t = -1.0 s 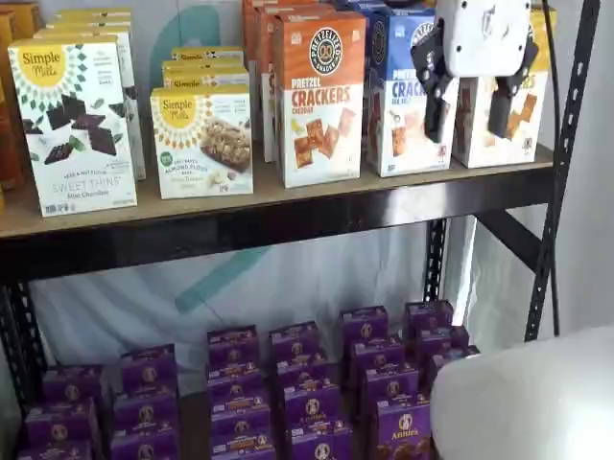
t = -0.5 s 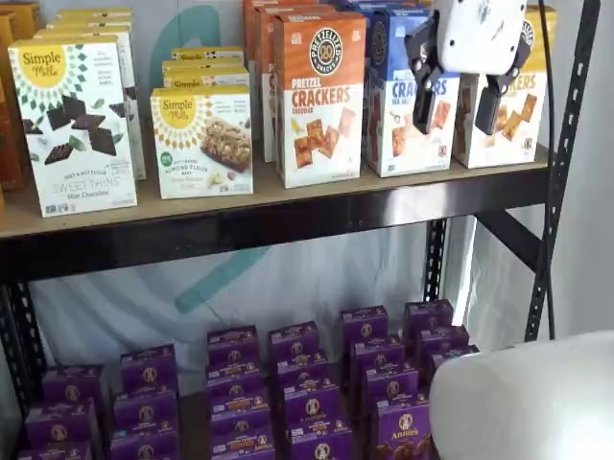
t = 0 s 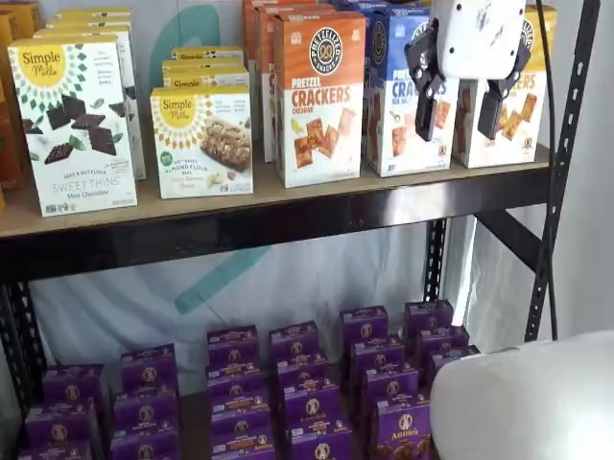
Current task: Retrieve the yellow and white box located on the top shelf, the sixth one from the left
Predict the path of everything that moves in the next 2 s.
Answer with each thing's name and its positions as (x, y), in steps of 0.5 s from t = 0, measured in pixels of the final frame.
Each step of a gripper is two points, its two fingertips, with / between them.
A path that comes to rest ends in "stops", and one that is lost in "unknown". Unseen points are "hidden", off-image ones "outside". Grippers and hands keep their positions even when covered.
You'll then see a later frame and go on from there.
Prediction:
white gripper with black fingers: (427, 140)/(487, 138) (437, 122)/(495, 118) (448, 103)/(503, 98) (465, 93)/(518, 88) (485, 86)/(534, 81)

